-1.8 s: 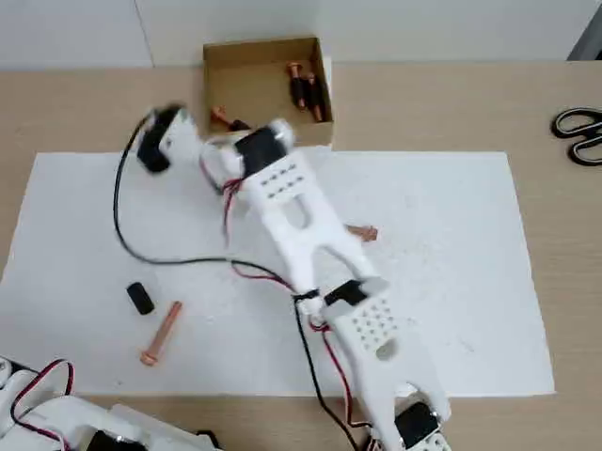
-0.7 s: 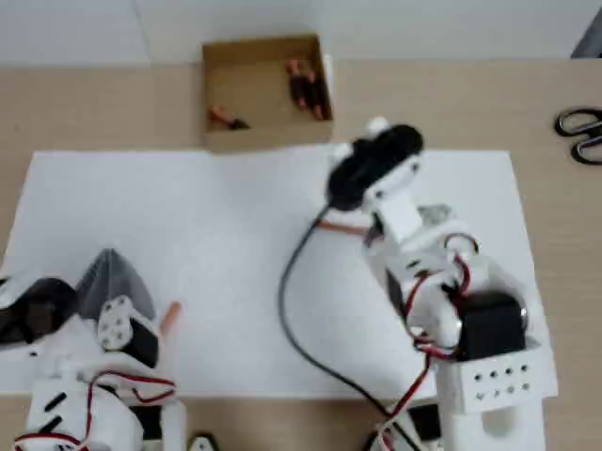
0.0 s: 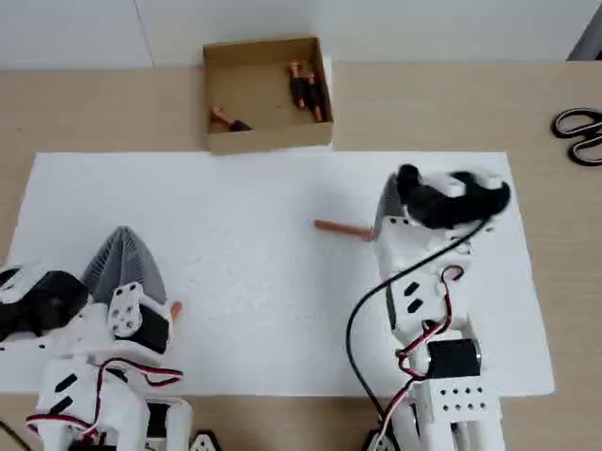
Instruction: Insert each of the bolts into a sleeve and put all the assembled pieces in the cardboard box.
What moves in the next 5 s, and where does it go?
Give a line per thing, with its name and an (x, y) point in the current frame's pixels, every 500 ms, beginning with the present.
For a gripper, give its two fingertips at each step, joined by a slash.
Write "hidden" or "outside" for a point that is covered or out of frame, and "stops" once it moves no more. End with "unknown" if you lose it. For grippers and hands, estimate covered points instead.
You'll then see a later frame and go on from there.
black sleeve: (408, 181) (409, 212) (416, 225) (436, 231) (466, 248) (466, 248) (466, 248) (466, 248) (466, 248) (466, 248) (395, 251)
left gripper: (120, 226)/(127, 226) (245, 194)/(254, 196) (281, 189)/(292, 194) (286, 208)/(292, 227) (309, 186)/(310, 211) (331, 209)/(329, 235) (346, 221)/(343, 245) (354, 226)/(353, 238) (336, 205)/(335, 216) (318, 184)/(318, 195) (281, 188)/(287, 194)
right gripper: (396, 175)/(418, 176) (397, 207)/(418, 208) (404, 219)/(424, 221) (425, 224)/(445, 228) (455, 238)/(474, 245) (455, 238)/(474, 245) (455, 238)/(474, 245) (455, 238)/(474, 245) (455, 238)/(474, 245) (455, 238)/(474, 245) (385, 246)/(403, 245)

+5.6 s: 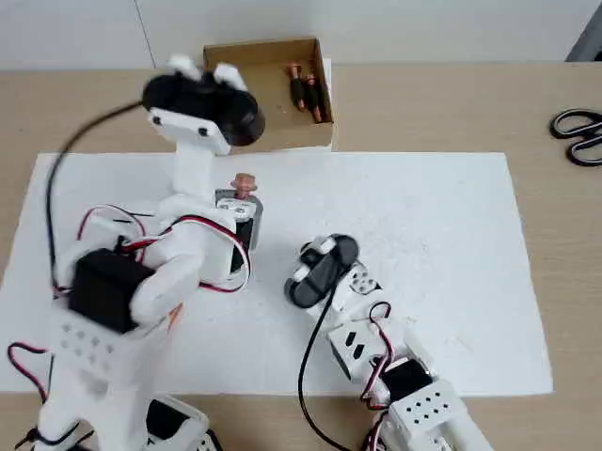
copper bolt: (243, 203) (253, 173) (286, 176) (308, 171) (304, 180) (303, 194) (307, 209) (318, 223) hidden hidden (347, 294)
black sleeve: (309, 254) (316, 230) (318, 226) (316, 232) (315, 232) (315, 232) (314, 232) hidden hidden (349, 227) (439, 225)
left gripper: (237, 193)/(249, 193) (236, 156)/(254, 158) (263, 160)/(285, 160) (293, 151)/(313, 153) (291, 159)/(309, 163) (288, 175)/(307, 179) (295, 193)/(313, 197) (304, 213)/(320, 217) (287, 219)/(300, 223) (287, 228)/(299, 234) (313, 244)/(323, 252)
right gripper: (301, 256)/(318, 245) (306, 228)/(325, 218) (307, 225)/(326, 214) (305, 228)/(322, 216) (304, 227)/(321, 216) (303, 227)/(321, 217) (303, 228)/(321, 217) (303, 228)/(322, 217) (301, 228)/(321, 216) (336, 225)/(357, 216) (427, 218)/(448, 220)

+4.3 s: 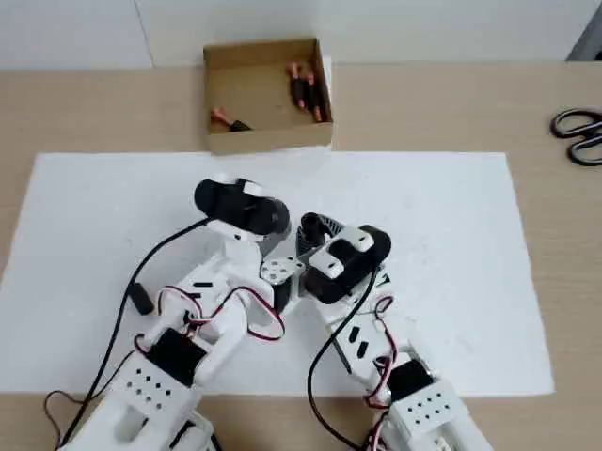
black sleeve: (313, 228) (403, 226) (478, 228) (491, 247) (494, 251) (495, 251) (509, 256) (573, 298) (573, 298) (560, 288) (427, 259)
left gripper: (277, 222)/(289, 226) (303, 238)/(313, 245) (320, 251)/(331, 261) (309, 253)/(320, 267) (336, 252)/(342, 271) (354, 263)/(357, 287) (359, 281)/(363, 310) (361, 281)/(364, 307) (362, 289)/(364, 301) (361, 248)/(364, 259) (256, 184)/(267, 190)
right gripper: (300, 227)/(321, 215) (391, 221)/(412, 218) (467, 219)/(487, 225) (481, 236)/(501, 243) (483, 240)/(503, 247) (485, 240)/(504, 248) (499, 245)/(517, 254) (568, 283)/(581, 301) (568, 283)/(581, 301) (553, 272)/(569, 288) (417, 251)/(436, 251)

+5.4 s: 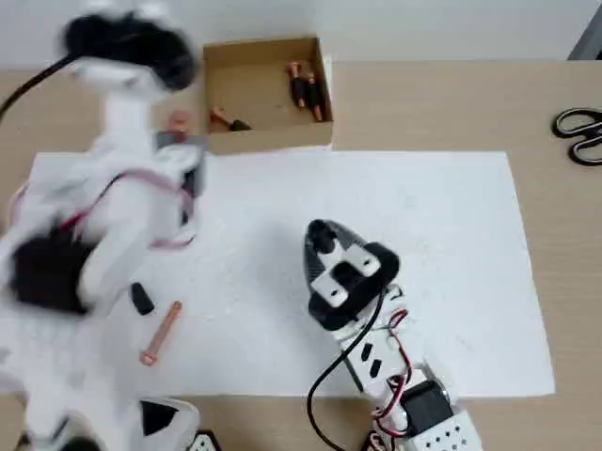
copper bolt: (182, 145) (221, 161) (260, 178) (283, 193) (281, 192) (288, 186) (300, 199) (310, 216) (317, 226) stops
left gripper: (172, 133)/(189, 134) (206, 148)/(226, 147) (240, 162)/(262, 160) (260, 174)/(284, 172) (257, 173)/(282, 170) (262, 167)/(288, 163) (275, 180)/(301, 178) (292, 197)/(316, 201) (298, 206)/(346, 231) (290, 206)/(358, 245) (230, 168)/(297, 195)
right gripper: (308, 234)/(330, 222) (305, 237)/(327, 225) (303, 240)/(324, 228) (301, 237)/(323, 224) (300, 230)/(323, 215) (301, 229)/(323, 215) (302, 227)/(324, 213) stops

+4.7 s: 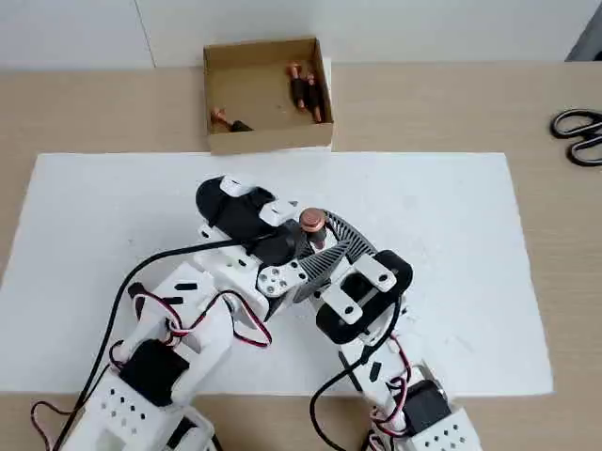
copper bolt: (316, 231) (318, 229) (358, 211) (360, 133) hidden hidden hidden (284, 92) stops
black sleeve: (317, 232) (318, 230) (358, 214) hidden hidden hidden hidden (285, 98) stops
left gripper: (287, 205)/(350, 241) (192, 144)/(261, 164) (167, 171)/(179, 174) (157, 170)/(170, 173) (158, 171)/(171, 174) (158, 171)/(171, 174) (158, 171)/(171, 174) (147, 166)/(161, 168) outside outside outside
right gripper: (304, 225)/(325, 210) (302, 225)/(325, 210) (342, 208)/(369, 195) (345, 131)/(369, 120) (294, 75)/(311, 69) (275, 79)/(290, 73) (266, 78)/(298, 54) (251, 115)/(275, 97) (212, 172)/(233, 155) (168, 231)/(187, 212) (123, 290)/(142, 270)

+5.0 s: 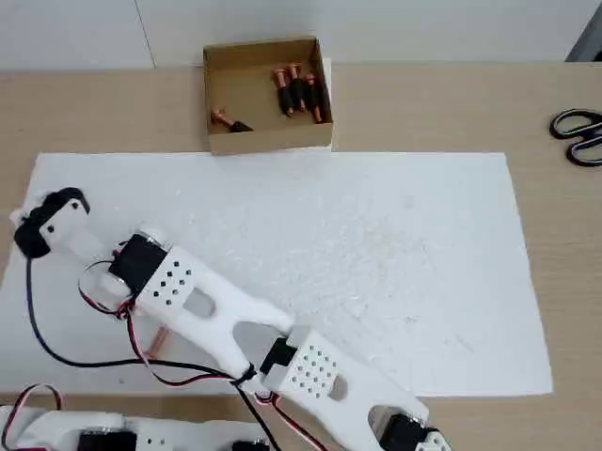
black sleeve: hidden hidden hidden hidden hidden hidden hidden hidden hidden (533, 164) (455, 228)
left gripper: outside outside outside outside outside outside (72, 265)/(82, 264) (96, 263)/(106, 263) (119, 262)/(129, 262) (142, 260)/(153, 261) (127, 250)/(138, 244)
right gripper: (123, 290)/(142, 270) (129, 295)/(149, 272) (133, 304)/(151, 287) (133, 303)/(148, 293) (182, 241)/(197, 234) (230, 180)/(247, 175) (279, 118)/(296, 116) (357, 131)/(382, 131) (435, 143)/(467, 145) (513, 156)/(552, 159) (441, 219)/(467, 222)

